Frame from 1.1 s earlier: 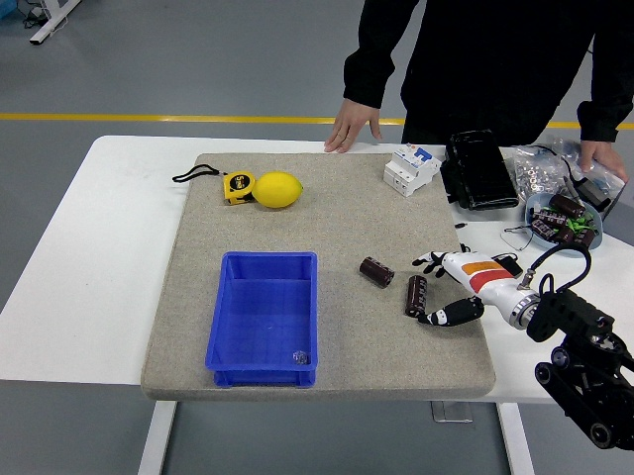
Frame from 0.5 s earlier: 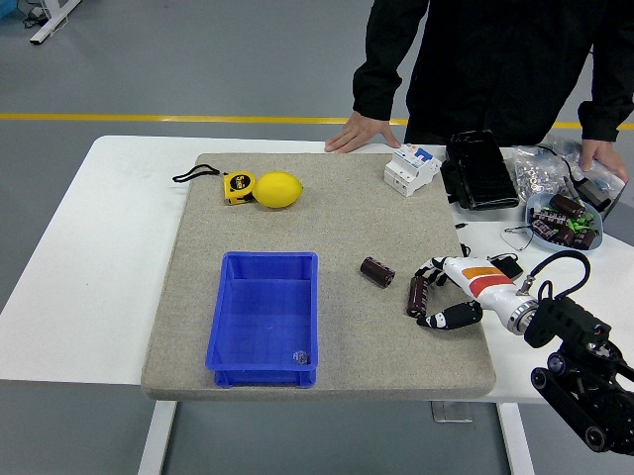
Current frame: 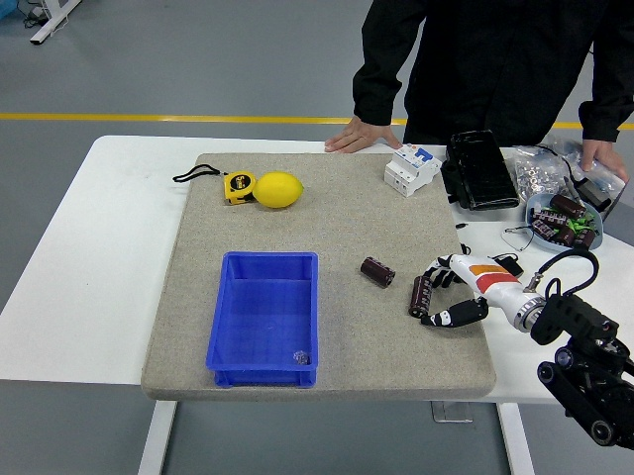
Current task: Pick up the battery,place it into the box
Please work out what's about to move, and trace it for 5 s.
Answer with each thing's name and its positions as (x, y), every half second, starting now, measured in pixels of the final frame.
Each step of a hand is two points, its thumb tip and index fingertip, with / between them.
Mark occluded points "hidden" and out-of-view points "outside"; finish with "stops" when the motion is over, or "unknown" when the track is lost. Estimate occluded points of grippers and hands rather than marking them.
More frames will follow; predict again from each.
dark brown cylindrical battery: (420, 297) (418, 295) (409, 280) (314, 261) (262, 328) (243, 350) stops
five-fingered robot hand: (421, 320)/(425, 274) (419, 317)/(422, 272) (411, 303)/(414, 257) (320, 288)/(316, 236) (268, 318)/(249, 256) (304, 290)/(276, 213) (359, 285)/(323, 224) (382, 292)/(343, 246) (392, 290)/(355, 252) (399, 286)/(366, 251) (391, 287)/(361, 260)

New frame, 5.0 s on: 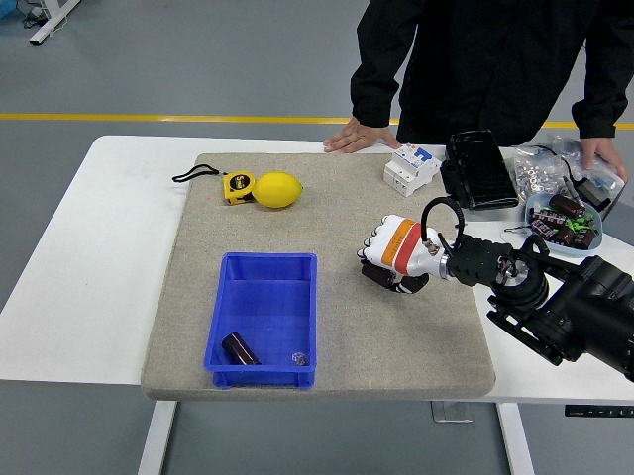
dark brown cylindrical battery: (377, 274) (374, 269) (345, 227) (279, 280) (261, 304) (257, 289) (257, 284) (257, 284) hidden (281, 331) (283, 331)
five-fingered robot hand: (391, 287)/(361, 260) (389, 282)/(358, 256) (353, 246)/(332, 211) (289, 290)/(258, 240) (273, 283)/(240, 202) (349, 232)/(352, 151) (512, 201)/(487, 179) (586, 213)/(544, 211) (584, 218)/(545, 215) (590, 218)/(550, 215) (582, 211)/(543, 210)
human hand on the left: (397, 147)/(343, 152) (389, 145)/(343, 152) (359, 135)/(345, 146) (350, 135)/(344, 145) (347, 136)/(343, 144) (346, 136)/(342, 143) (320, 110)/(314, 115) (280, 172)/(283, 185) (279, 297)/(274, 309) (289, 318)/(284, 345) (292, 318)/(290, 345)
human hand on the right: (585, 169)/(624, 180) (565, 143)/(583, 149) (489, 129)/(494, 134) (475, 131)/(484, 136) (469, 132)/(479, 137) (473, 132)/(482, 139) (493, 139)/(501, 144) (476, 125)/(483, 132) (447, 104)/(445, 110) stops

